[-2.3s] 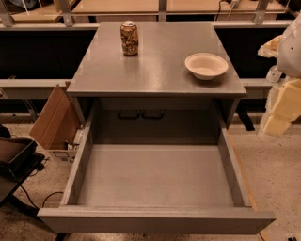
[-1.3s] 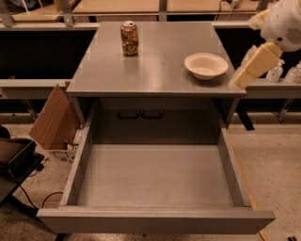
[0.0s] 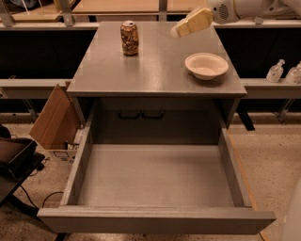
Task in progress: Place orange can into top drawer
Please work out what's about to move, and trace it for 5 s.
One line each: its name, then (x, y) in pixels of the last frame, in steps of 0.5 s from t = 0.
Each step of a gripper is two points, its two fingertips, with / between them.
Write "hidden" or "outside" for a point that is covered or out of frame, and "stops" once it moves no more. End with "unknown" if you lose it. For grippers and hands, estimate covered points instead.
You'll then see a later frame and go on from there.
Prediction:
orange can: (129, 38) (129, 38) (129, 38) (129, 38) (129, 38) (129, 38) (129, 38) (123, 38) (121, 38) (118, 36) (120, 28)
robot gripper: (174, 33)/(176, 7) (158, 38)/(165, 10) (142, 43)/(154, 13) (129, 45)/(145, 17) (119, 45)/(137, 19) (114, 46)/(132, 21) (108, 46)/(126, 23) (110, 39)/(119, 27) (110, 36)/(116, 28) (107, 35)/(114, 27) (108, 26)/(115, 17)

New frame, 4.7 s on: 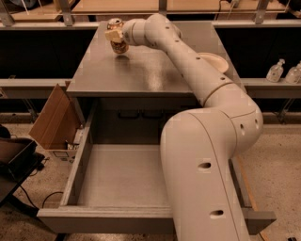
orange can: (118, 36) (122, 23) (130, 15) (132, 48) (141, 79) (155, 110) (150, 129) (145, 142) (144, 153) (142, 157) (142, 157)
robot gripper: (106, 34)/(113, 26) (109, 21)/(115, 12) (115, 13)/(120, 2) (117, 46)/(122, 35) (127, 78)/(132, 66) (141, 110)/(145, 96) (136, 130)/(142, 116) (133, 146)/(138, 130) (133, 157)/(139, 140) (133, 161)/(138, 145) (132, 161)/(137, 145)

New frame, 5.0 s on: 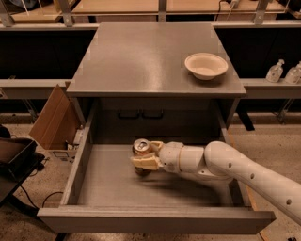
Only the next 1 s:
robot gripper: (132, 161)/(137, 145) (131, 168)/(146, 140) (130, 176)/(154, 136)

